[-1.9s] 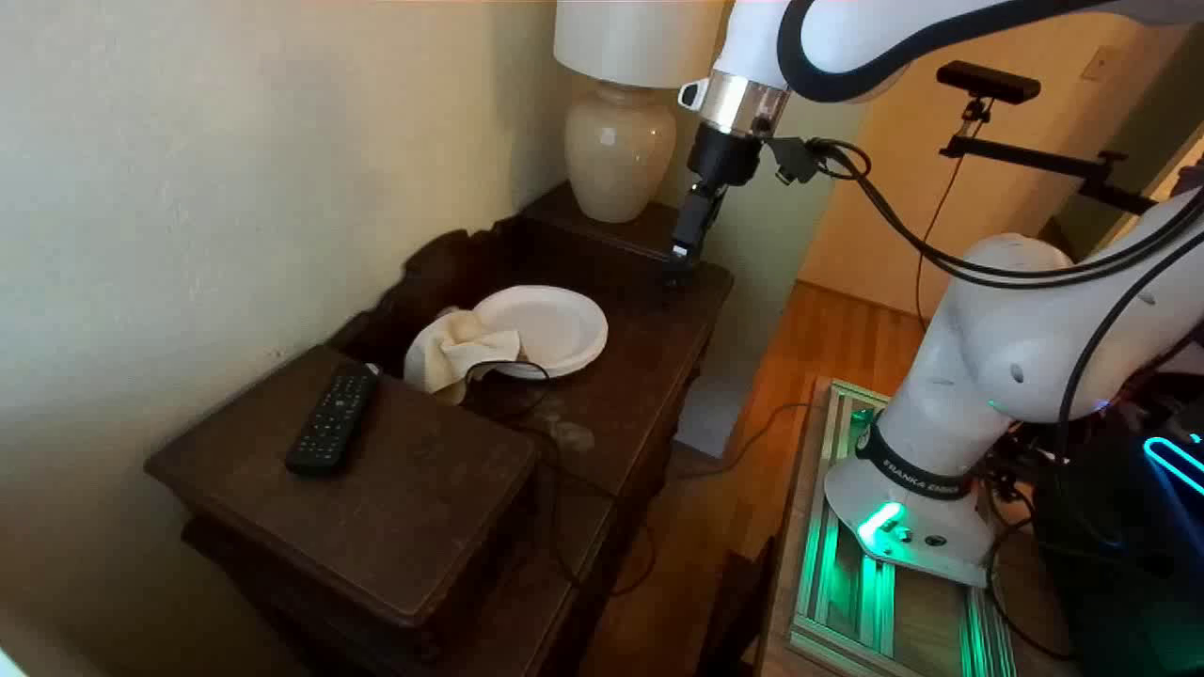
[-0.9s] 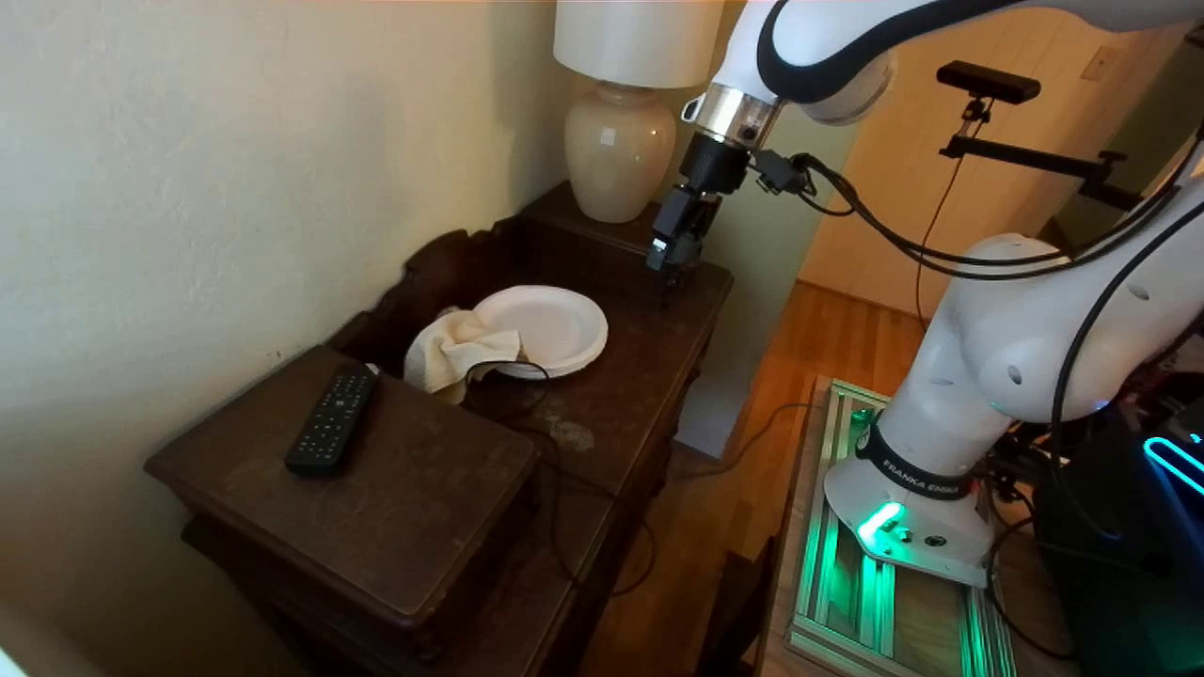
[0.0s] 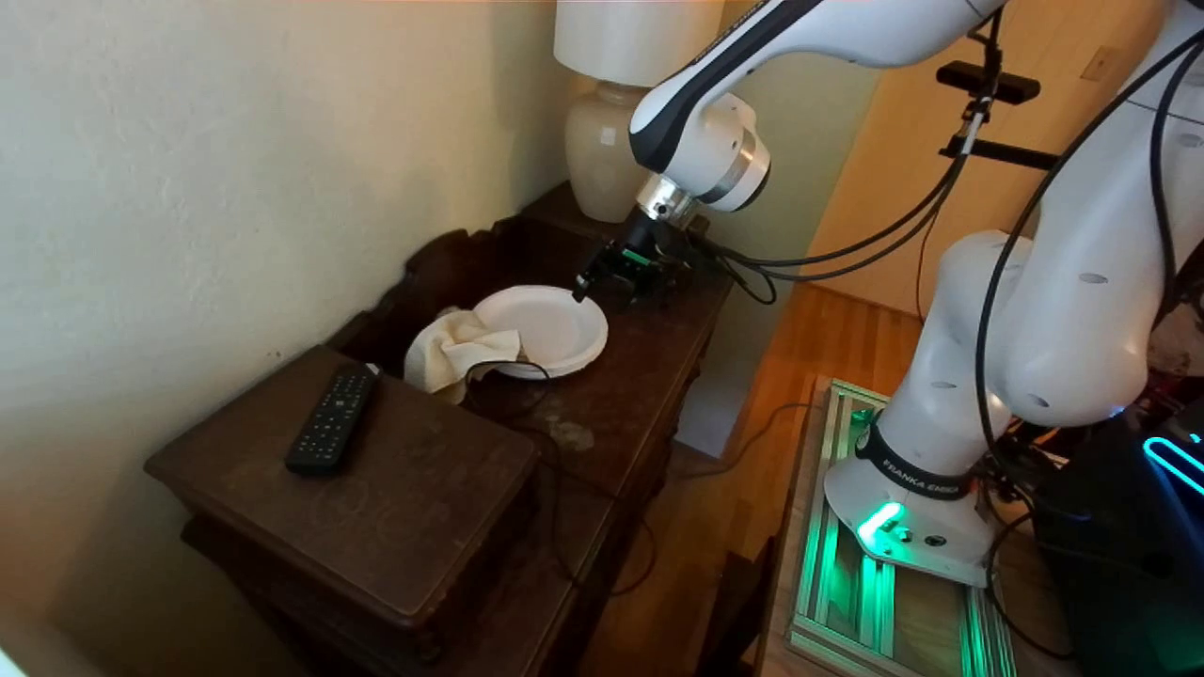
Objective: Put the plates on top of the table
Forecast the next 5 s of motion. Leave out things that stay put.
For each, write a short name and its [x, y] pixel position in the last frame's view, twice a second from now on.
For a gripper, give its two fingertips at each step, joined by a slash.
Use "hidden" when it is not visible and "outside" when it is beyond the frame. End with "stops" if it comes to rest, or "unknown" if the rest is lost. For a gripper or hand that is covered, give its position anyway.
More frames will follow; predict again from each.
stack of white paper plates: [538, 331] [538, 331] [538, 331] [538, 331] [538, 331] [538, 331] [538, 331] [534, 330] [541, 322] [570, 323] [608, 335]
gripper: [617, 311]/[579, 300] [620, 321]/[581, 308] [622, 322]/[584, 308] [619, 332]/[581, 321] [616, 329]/[579, 318] [609, 336]/[585, 328] [611, 339]/[580, 327] [594, 333]/[582, 328] [588, 311]/[583, 309] [627, 308]/[622, 305] [662, 315]/[658, 313]

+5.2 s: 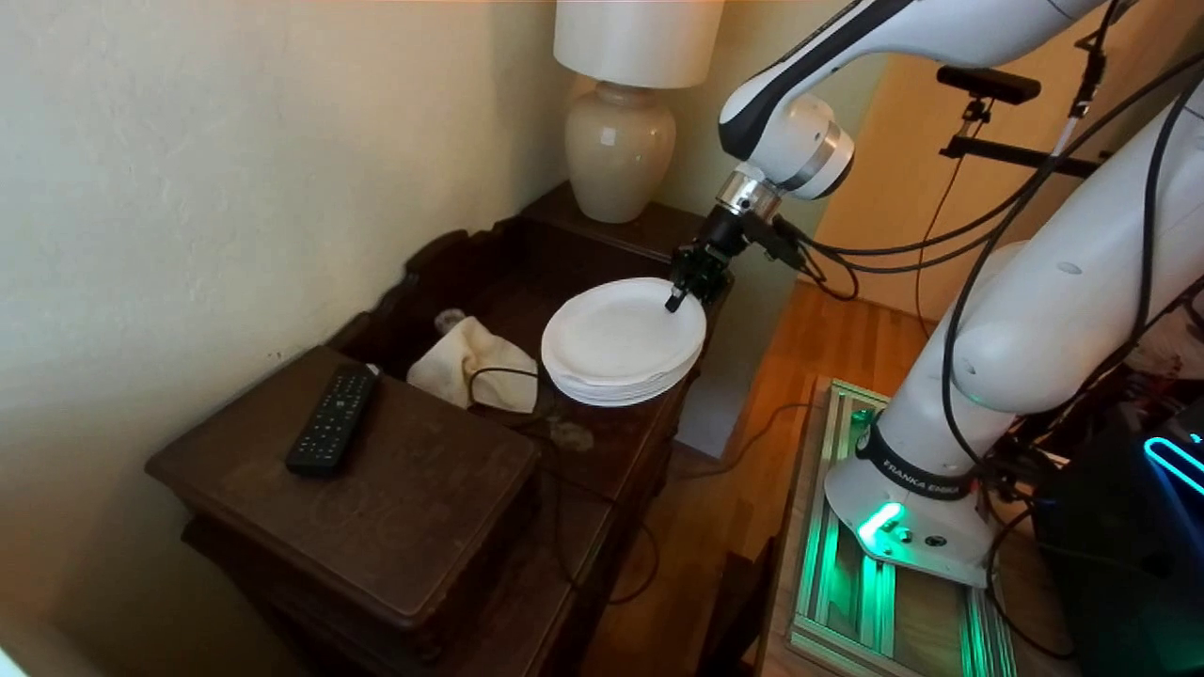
stack of white paper plates: [623, 340] [588, 330] [553, 320] [525, 312] [515, 317] [474, 346] [436, 396] [399, 445] [388, 461] stops
gripper: [675, 312]/[671, 310] [699, 281]/[696, 278] [643, 242]/[640, 236] [595, 289]/[592, 285] [595, 285]/[592, 281] [547, 311]/[543, 307] [501, 365]/[496, 362] [472, 394]/[467, 393] [469, 397]/[464, 396] [484, 397]/[458, 394] [491, 363]/[454, 368]

